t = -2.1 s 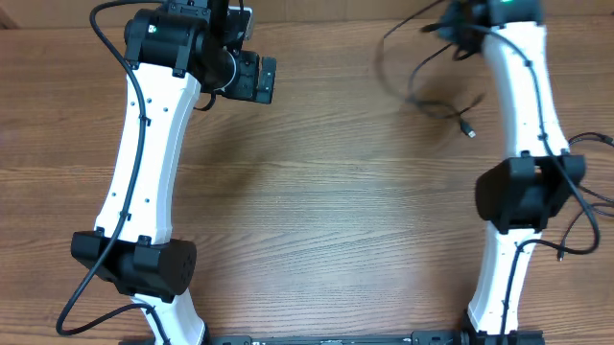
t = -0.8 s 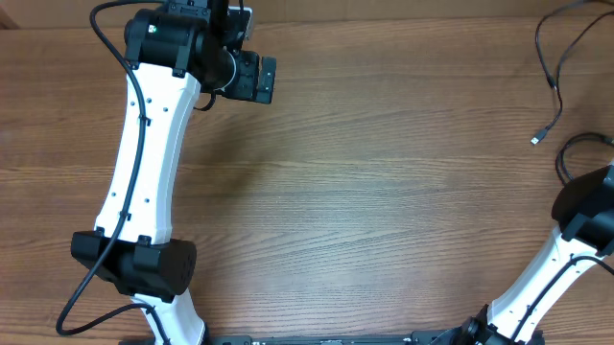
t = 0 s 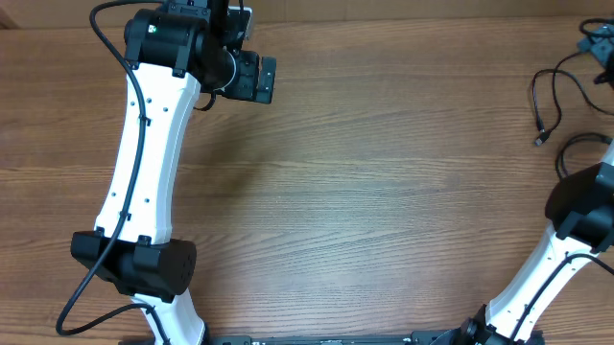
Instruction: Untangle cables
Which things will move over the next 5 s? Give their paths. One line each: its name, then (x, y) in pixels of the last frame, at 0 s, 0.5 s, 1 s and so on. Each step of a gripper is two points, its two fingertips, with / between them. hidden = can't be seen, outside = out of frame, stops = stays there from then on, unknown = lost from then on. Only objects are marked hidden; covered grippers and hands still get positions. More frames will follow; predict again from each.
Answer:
robot's left gripper: (220, 83)/(272, 88) (220, 83)/(272, 88) (220, 83)/(272, 88) (220, 83)/(272, 88) (222, 72)/(274, 77) (214, 101)/(266, 110) (188, 136)/(241, 141) (164, 181)/(212, 179) (171, 204)/(217, 199) stops
robot's right gripper: (589, 51)/outside (487, 53)/(531, 83) (438, 53)/(484, 77) stops

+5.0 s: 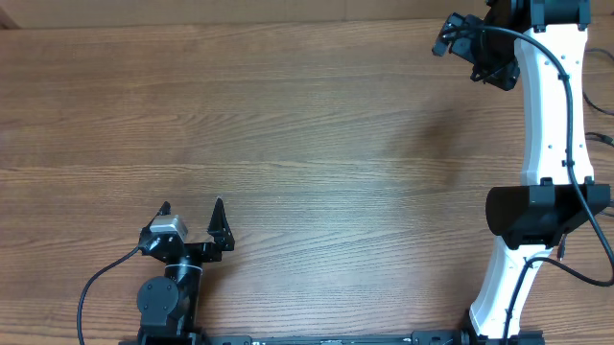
robot's right gripper: (438, 53)/(484, 77) (428, 64)/(468, 86) (424, 84)/(469, 91) (442, 146)/(491, 147) (446, 184)/(495, 185) (446, 190)/(496, 191) stops

